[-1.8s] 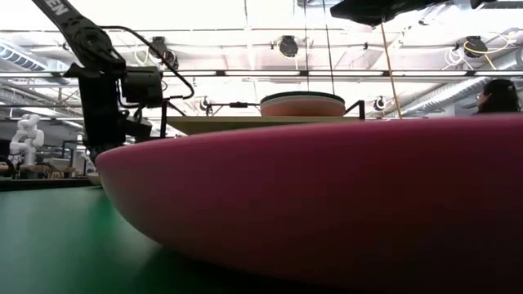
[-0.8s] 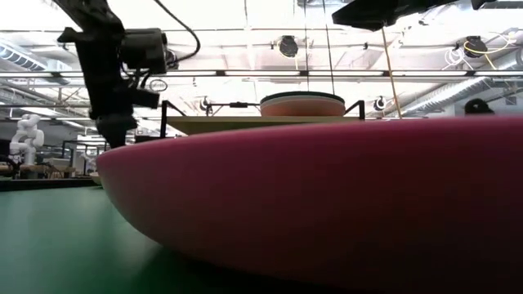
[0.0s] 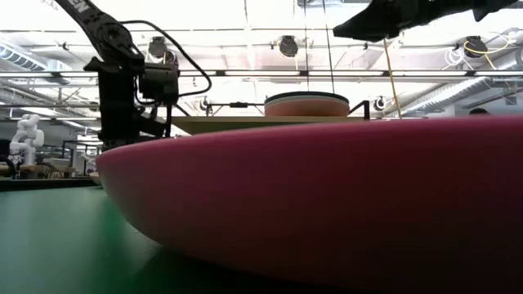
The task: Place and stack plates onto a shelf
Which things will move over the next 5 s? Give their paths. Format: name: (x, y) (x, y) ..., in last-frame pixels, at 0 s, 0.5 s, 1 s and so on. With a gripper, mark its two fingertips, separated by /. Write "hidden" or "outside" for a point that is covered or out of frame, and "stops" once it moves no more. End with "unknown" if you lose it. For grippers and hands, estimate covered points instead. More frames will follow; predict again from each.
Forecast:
peach plate: (128, 176) (128, 176) (98, 171) (99, 140) (142, 89) (211, 38) (256, 43) (291, 53) (307, 72) (308, 87) (309, 93)
robot's left gripper: (124, 174)/(124, 180) (126, 176)/(127, 182) (106, 188)/(106, 188) (106, 152)/(106, 153) (148, 90)/(148, 91) (218, 34)/(219, 34) (259, 46)/(259, 46) (295, 57)/(295, 57) (302, 77)/(302, 78) (300, 74)/(302, 77) (277, 4)/(279, 4)
robot's right gripper: (335, 31)/(334, 34) (334, 32)/(333, 36) (334, 32)/(333, 36) (334, 28)/(333, 32) (333, 21)/(332, 26) outside/(337, 5) outside outside outside outside outside

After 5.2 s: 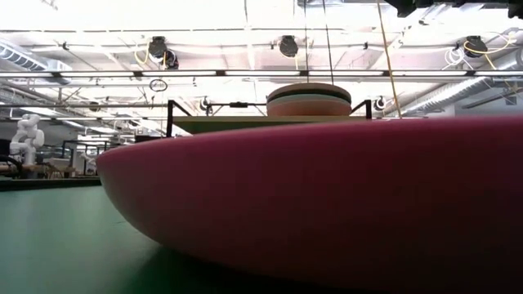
robot's left gripper: outside outside outside (181, 12)/(180, 6) stops
robot's right gripper: outside outside outside (357, 6)/(353, 13) (344, 56)/(341, 62) (395, 144)/(392, 143) (416, 156)/(418, 151) (409, 165)/(412, 160) (415, 172)/(418, 165) (415, 180)/(419, 173) (420, 189)/(421, 188)

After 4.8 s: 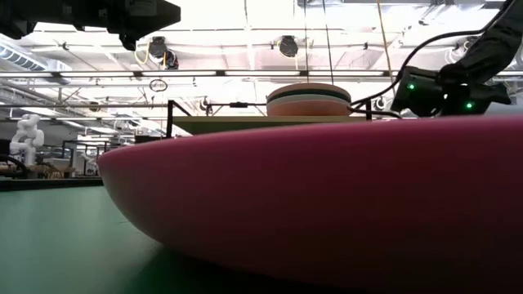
pale green plate: hidden hidden hidden (373, 90) (317, 82) (262, 74) (218, 71) (222, 91) (225, 107) stops
robot's left gripper: (181, 15)/(181, 8) (181, 16)/(181, 9) (181, 18)/(181, 12) (183, 23)/(183, 18) (184, 30)/(185, 25) (182, 19)/(183, 14) (186, 23)/(188, 19) (189, 27)/(191, 23) (189, 27)/(191, 22) (181, 18)/(180, 14) (99, 80)/(85, 71)
robot's right gripper: (419, 191)/(423, 185) (415, 183)/(415, 182) (396, 138)/(396, 138) (367, 71)/(367, 71) (311, 29)/(311, 29) (248, 14)/(248, 14) (225, 68)/(225, 68) (236, 88)/(236, 87) (239, 92)/(240, 92) outside outside

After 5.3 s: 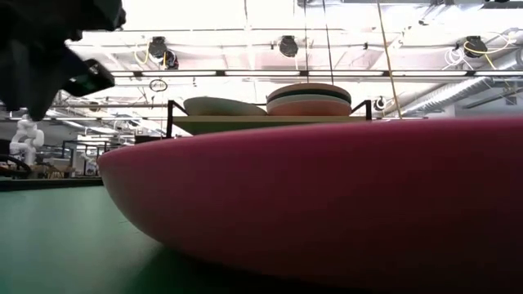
dark green plate: hidden hidden hidden (4, 167) (74, 143) (161, 112) (228, 92) (225, 100) stops
robot's left gripper: (37, 118)/(14, 108) outside outside outside (145, 72)/(144, 72) (207, 50)/(207, 49) (213, 91)/(214, 90) (206, 97)/(207, 96) (210, 89)/(213, 86) (227, 28)/(226, 22) outside

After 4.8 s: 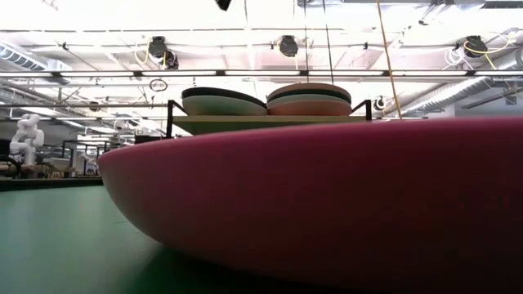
peach plate: hidden hidden hidden hidden hidden hidden (270, 31) (240, 34) (232, 63) (228, 81) (225, 93)
robot's left gripper: outside (312, 8)/(311, 1) (339, 25)/(339, 17) (340, 30)/(338, 23) (337, 40)/(335, 33) (262, 29)/(258, 23) (197, 37)/(194, 33) (177, 15)/(173, 7) stops
robot's right gripper: outside (377, 7)/(372, 12) (517, 114)/(501, 123) outside outside (384, 86)/(384, 86) (303, 48)/(303, 48) (265, 46)/(265, 46) (260, 72)/(260, 72) (257, 84)/(258, 87) (256, 43)/(259, 51)

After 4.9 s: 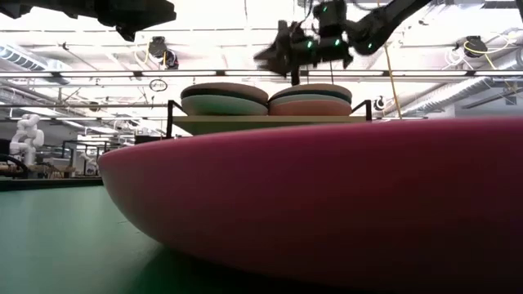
bright pink plate: (351, 203) (351, 203) (351, 203) (351, 203) (351, 203) (351, 203) (351, 203) (351, 203) (351, 203) (356, 203) (329, 133)
robot's left gripper: (177, 14)/(174, 6) (177, 13)/(174, 5) (179, 14)/(177, 7) (179, 17)/(177, 9) (187, 55)/(186, 50) (234, 48)/(233, 43) (263, 45)/(258, 44) (203, 108)/(178, 121) (158, 161)/(121, 185) (193, 152)/(160, 177) (213, 203)/(202, 211)
robot's right gripper: (254, 59)/(257, 66) (255, 47)/(259, 52) (242, 89)/(246, 91) (240, 90)/(244, 92) outside (345, 5)/(343, 12) (349, 22)/(348, 28) (347, 30)/(346, 37) (347, 32)/(346, 38) (345, 40)/(346, 45) (346, 37)/(346, 43)

